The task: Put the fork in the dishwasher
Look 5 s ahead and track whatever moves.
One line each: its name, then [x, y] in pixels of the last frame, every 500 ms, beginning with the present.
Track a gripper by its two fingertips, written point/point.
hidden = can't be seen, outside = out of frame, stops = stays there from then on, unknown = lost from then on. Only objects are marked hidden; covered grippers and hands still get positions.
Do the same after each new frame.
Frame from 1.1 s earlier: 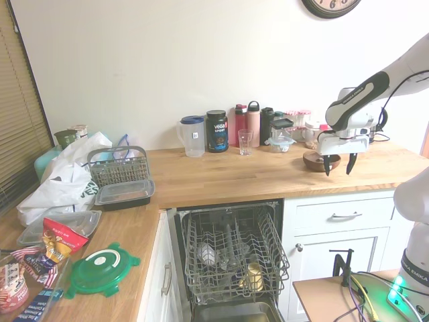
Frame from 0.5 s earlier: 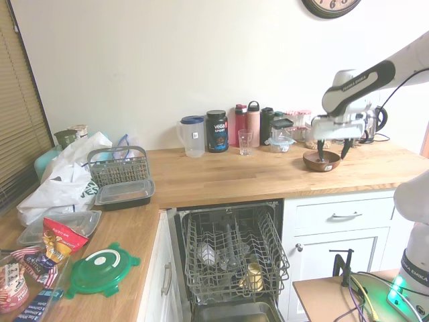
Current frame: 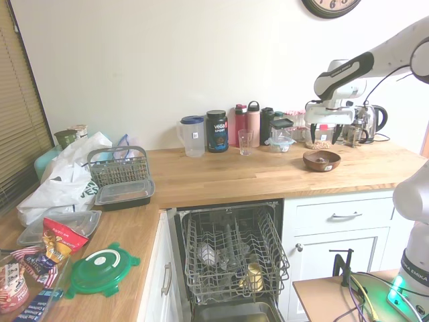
small metal fork: [321, 160] [321, 160] [321, 160] [321, 160] [322, 160] [322, 157] [321, 144] [300, 150] [281, 173] [265, 187] [242, 201]
gripper: [332, 142]/[314, 142] [332, 159]/[314, 157] [331, 159]/[313, 157] [327, 162]/[316, 161] [324, 162]/[320, 162] [320, 161]/[320, 161] [321, 143]/[321, 143] [303, 140]/[302, 140] [270, 164]/[270, 164] [265, 183]/[265, 183] [235, 209]/[235, 209]

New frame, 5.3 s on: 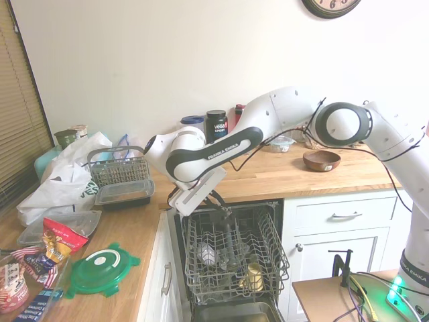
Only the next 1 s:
small metal fork: [226, 210] [222, 260] [219, 264]
gripper: [224, 202]/[224, 202] [224, 199]/[219, 203] [227, 153]/[213, 161]

